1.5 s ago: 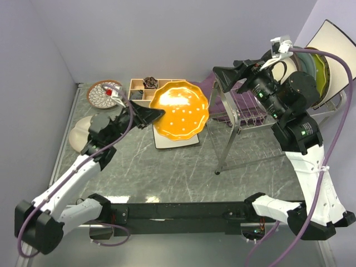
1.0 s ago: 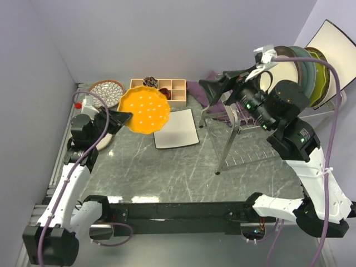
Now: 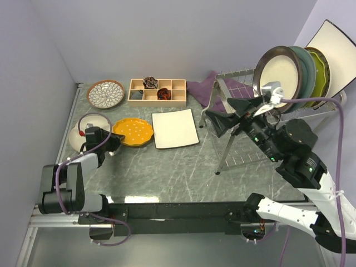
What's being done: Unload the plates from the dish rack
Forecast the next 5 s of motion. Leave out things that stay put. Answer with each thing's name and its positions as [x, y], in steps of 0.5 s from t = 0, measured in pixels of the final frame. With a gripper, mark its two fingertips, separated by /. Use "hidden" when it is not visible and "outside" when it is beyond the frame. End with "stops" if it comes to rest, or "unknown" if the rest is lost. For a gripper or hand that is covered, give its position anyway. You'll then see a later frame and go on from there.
robot's left gripper: [122, 138]/[123, 136] [118, 137]/[119, 134] [122, 137]/[123, 134] [123, 142]/[127, 133] [116, 143]/[122, 131] [124, 129]/[135, 118] [150, 133]/[163, 131] [151, 136]/[164, 135] stops
robot's right gripper: [205, 109]/[225, 98] [207, 108]/[227, 97] [206, 108]/[226, 97] [207, 108]/[227, 97] [207, 109]/[227, 97] [206, 102]/[229, 95] [243, 69]/[272, 74] [269, 71]/[298, 78] [274, 79]/[297, 84] [281, 76]/[305, 81] [290, 77]/[310, 82]

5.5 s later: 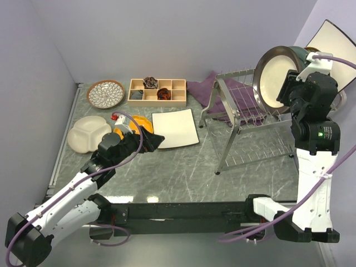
brown-rimmed cream plate: [278, 80] [277, 80] [276, 79] [276, 73] [263, 53] [238, 58] [208, 95] [180, 131] [176, 144] [171, 153] [165, 163]
robot's left gripper: [150, 137]/[163, 137] [150, 137]/[164, 136] [151, 137]/[164, 137] [150, 136]/[163, 136] [151, 137]/[164, 136] [138, 125]/[148, 127] [137, 128]/[143, 133] [152, 133]/[155, 136] [157, 139]/[157, 139] [149, 157]/[149, 156] [149, 168]/[149, 167]
robot's right gripper: [284, 85]/[297, 88] [292, 87]/[295, 87] [291, 83]/[294, 83] [298, 68]/[302, 68] [294, 37]/[297, 38] [235, 48]/[236, 48] [206, 97]/[207, 96] [193, 111]/[194, 110] [188, 116]/[190, 114] [189, 106]/[199, 95] [221, 104]/[236, 90]

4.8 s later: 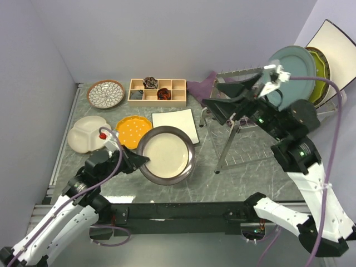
brown-rimmed cream plate: [166, 155] [165, 171] [167, 172] [167, 173] [167, 173] [167, 174] [171, 173] [175, 173] stops
robot's left gripper: [148, 158]/[148, 158] [149, 173]/[149, 173] [151, 175]/[151, 175] [151, 177]/[154, 174] [148, 178]/[155, 173] [143, 176]/[154, 168] [143, 174]/[154, 167] [150, 175]/[160, 171] [154, 179]/[169, 173] [154, 156]/[169, 155] [157, 156]/[173, 159]
robot's right gripper: [204, 97]/[217, 84] [232, 109]/[247, 94] [229, 110]/[245, 96] [235, 111]/[252, 97] [235, 112]/[251, 98] [235, 113]/[251, 98] [235, 113]/[251, 98] [236, 112]/[252, 98] [237, 108]/[254, 95] [240, 70]/[265, 66] [269, 58]/[298, 64]

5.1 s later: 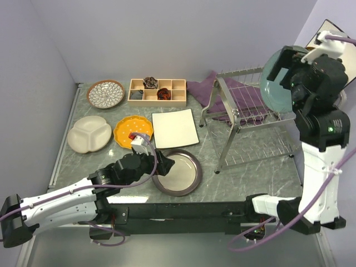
dark teal plate: [288, 80] [288, 80] [288, 80] [286, 79] [285, 79] [283, 79] [282, 79] [282, 79] [281, 77] [288, 64] [283, 46]
robot's right gripper: [276, 61]/[306, 69] [297, 65]/[328, 75] [286, 76]/[313, 83] [287, 78]/[307, 82] [283, 77]/[301, 80] [284, 76]/[298, 77] [287, 76]/[295, 76] [290, 75]/[294, 75] [291, 72]/[295, 72] [299, 58]/[303, 58] [305, 44]/[309, 45]

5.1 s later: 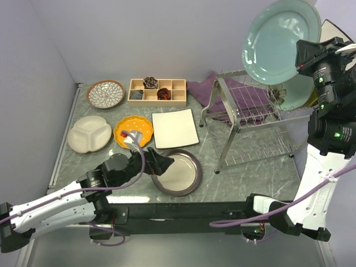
dark teal plate: [281, 41] [234, 73] [186, 108] [166, 128] [171, 146] [166, 153] [165, 157] [169, 161] [172, 169] [172, 171] [170, 172]
robot's left gripper: [159, 155]/[173, 158] [137, 143]/[145, 149] [129, 129]/[134, 138] [144, 131]/[147, 136] [155, 148]/[155, 148] [149, 156]/[149, 156] [155, 160]/[155, 160] [157, 162]/[157, 162] [159, 171]/[159, 170] [160, 171]/[160, 171] [154, 172]/[161, 167]
robot's right gripper: [300, 39]/[303, 40] [234, 53]/[235, 53] [193, 97]/[193, 96] [181, 112]/[182, 111] [180, 116]/[183, 111] [190, 98]/[203, 87] [234, 99]/[251, 90] [231, 102]/[247, 93] [231, 104]/[248, 94] stops

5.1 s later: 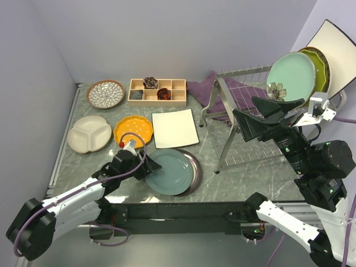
dark teal plate: [169, 172] [169, 171] [172, 171] [175, 171] stops
robot's left gripper: [153, 170]/[161, 166] [146, 166]/[157, 161] [147, 166]/[154, 163] [150, 166]/[156, 164] [150, 164]/[158, 161] [151, 165]/[159, 163] [150, 154]/[167, 151] [159, 153]/[175, 155] [158, 154]/[174, 156] [158, 154]/[174, 156] [161, 157]/[177, 160]
robot's right gripper: [232, 106]/[249, 95] [231, 108]/[247, 95] [230, 109]/[247, 96] [231, 110]/[248, 96] [231, 110]/[248, 96] [231, 110]/[248, 96] [234, 87]/[258, 85] [272, 65]/[299, 73] [300, 76]/[328, 89] [295, 78]/[317, 86] [297, 82]/[315, 89]

